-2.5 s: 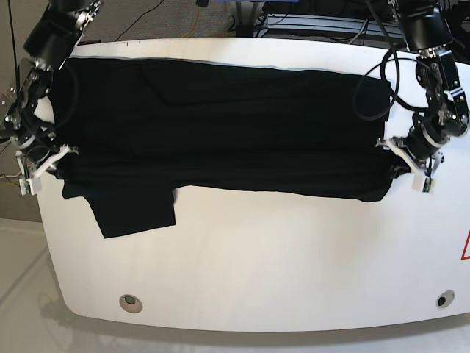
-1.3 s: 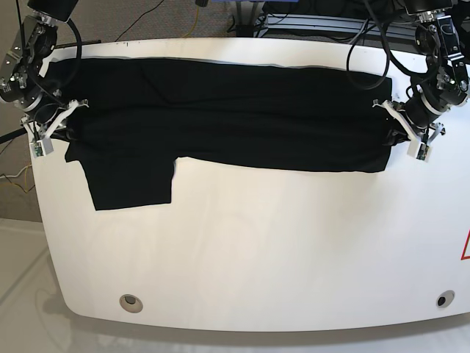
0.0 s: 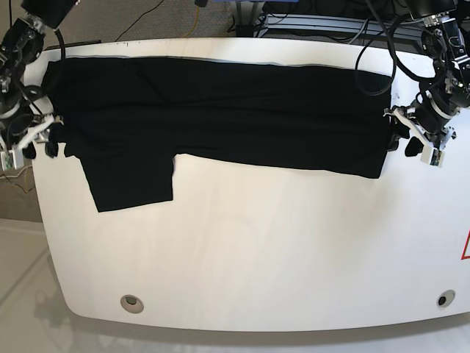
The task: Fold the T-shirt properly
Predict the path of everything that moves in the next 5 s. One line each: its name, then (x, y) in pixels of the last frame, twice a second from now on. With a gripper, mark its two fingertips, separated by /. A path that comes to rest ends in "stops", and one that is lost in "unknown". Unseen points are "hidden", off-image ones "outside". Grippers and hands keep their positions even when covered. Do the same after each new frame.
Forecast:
black T-shirt: (206, 118) (206, 118) (206, 118) (206, 118) (206, 118) (207, 118) (207, 118) (207, 118) (209, 117) (210, 115) (214, 112)
robot's left gripper: (407, 156)/(389, 151) (404, 159)/(385, 153) (404, 163)/(385, 157) stops
robot's right gripper: (55, 155)/(36, 157) (81, 199)/(62, 200) (104, 209)/(87, 208) (115, 200)/(99, 199) (129, 201)/(112, 201) (124, 198)/(114, 198) (123, 196)/(122, 196) (134, 199)/(133, 199) (135, 198)/(134, 198) (134, 181)/(133, 181) (152, 140)/(151, 140)

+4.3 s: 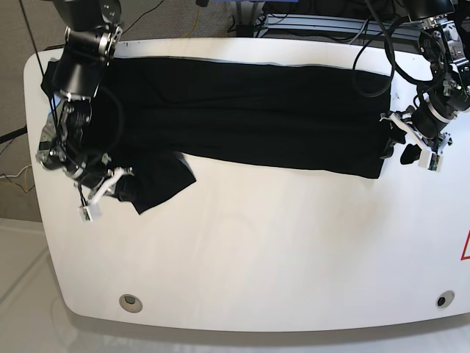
black T-shirt: (209, 117) (213, 113) (215, 112) (215, 111) stops
robot's left gripper: (402, 164)/(383, 158) (402, 162)/(384, 157) (402, 163)/(384, 158) (402, 164)/(384, 159) (402, 163)/(383, 157) (402, 163)/(383, 158) (404, 160)/(386, 156) (402, 157)/(384, 153) (400, 147)/(383, 144) (403, 136)/(387, 135) (405, 128)/(391, 128)
robot's right gripper: (132, 199)/(132, 199) (147, 156)/(147, 156) (159, 127)/(158, 127) (174, 110)/(173, 110) (175, 81)/(174, 82) (175, 85)/(170, 89) (171, 90)/(155, 101) (170, 95)/(152, 107) (177, 98)/(158, 112) (174, 93)/(159, 104) (158, 102)/(142, 112)

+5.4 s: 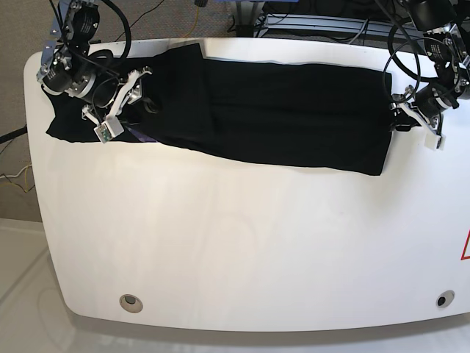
black T-shirt: (217, 109) (217, 109) (219, 109) (221, 109) (233, 109) (242, 111) (235, 113) (213, 110) (194, 107) (188, 106) (187, 106)
robot's left gripper: (398, 131)/(383, 130) (391, 130)/(376, 128) (387, 127)/(373, 125) (377, 125)/(375, 125) (395, 132)/(393, 131) (400, 135)/(398, 135) (390, 147)/(388, 146) (320, 138)/(318, 137) (269, 124)/(267, 122) (243, 122)/(241, 121) (226, 130)/(224, 129)
robot's right gripper: (160, 110)/(143, 120) (163, 108)/(146, 118) (162, 108)/(146, 118) (163, 108)/(147, 118) (157, 120)/(140, 129) (148, 121)/(131, 130) (135, 122)/(118, 130) (121, 129)/(105, 134) (115, 128)/(99, 133) (111, 126)/(94, 131) (111, 126)/(94, 131)

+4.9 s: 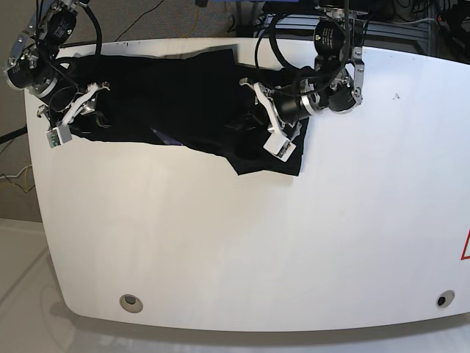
robot's left gripper: (229, 129)/(227, 128) (218, 126)/(216, 125) (199, 116)/(192, 110) (202, 129)/(184, 112) (237, 151)/(214, 134) (274, 130)/(252, 111) (246, 106)/(228, 87) (218, 126)/(201, 109) (226, 111)/(209, 95) (250, 101)/(233, 83) (232, 101)/(215, 82)
robot's right gripper: (110, 125)/(93, 131) (109, 125)/(92, 131) (110, 126)/(93, 132) (107, 127)/(90, 132) (110, 126)/(93, 131) (111, 126)/(94, 131) (112, 126)/(95, 132) (113, 126)/(96, 131) (88, 117)/(73, 118) (85, 108)/(69, 107) (103, 108)/(87, 109)

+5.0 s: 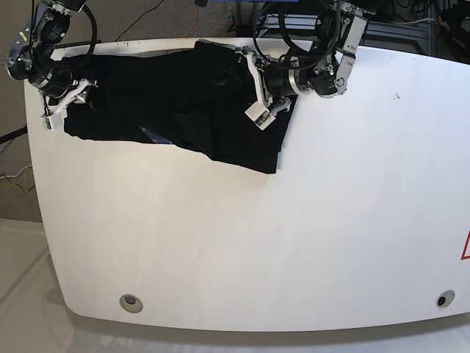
black T-shirt: (181, 102) (181, 102) (180, 103) (180, 104) (179, 104) (179, 104) (181, 106) (187, 107) (191, 110) (195, 114) (208, 115)
robot's left gripper: (232, 101)/(215, 82) (231, 103)/(215, 85) (223, 97)/(208, 80) (226, 101)/(210, 84) (224, 102)/(209, 84) (224, 99)/(209, 82) (225, 100)/(210, 82) (225, 104)/(210, 86) (231, 108)/(215, 90) (264, 130)/(245, 115) (256, 121)/(245, 111)
robot's right gripper: (103, 108)/(87, 109) (91, 108)/(75, 108) (88, 112)/(71, 113) (84, 104)/(62, 104) (85, 109)/(64, 109) (86, 105)/(65, 104) (104, 112)/(86, 111) (105, 110)/(102, 110) (102, 111)/(99, 111) (112, 123)/(108, 124) (123, 120)/(119, 120)

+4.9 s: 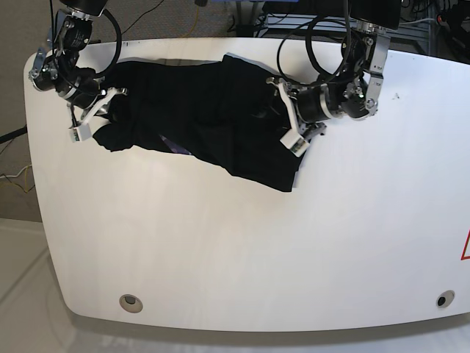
black T-shirt: (207, 115) (210, 117) (213, 120) (218, 120) (226, 116) (245, 110) (257, 108) (271, 101) (288, 97) (296, 95) (298, 94)
robot's left gripper: (265, 127)/(252, 114) (231, 118)/(231, 118) (282, 146)/(264, 132) (255, 136)/(235, 118) (247, 131)/(233, 117) (274, 119)/(271, 117) (282, 118)/(267, 108) (292, 98)/(291, 97) (301, 94)/(300, 93) (319, 103)/(316, 101) (310, 105)/(309, 105)
robot's right gripper: (127, 121)/(124, 121) (121, 120)/(118, 120) (112, 141)/(108, 142) (180, 143)/(176, 145) (195, 136)/(191, 139) (205, 131)/(201, 134) (219, 129)/(215, 132) (243, 134)/(240, 137) (265, 127)/(262, 131) (276, 120)/(272, 123) (277, 115)/(274, 119)

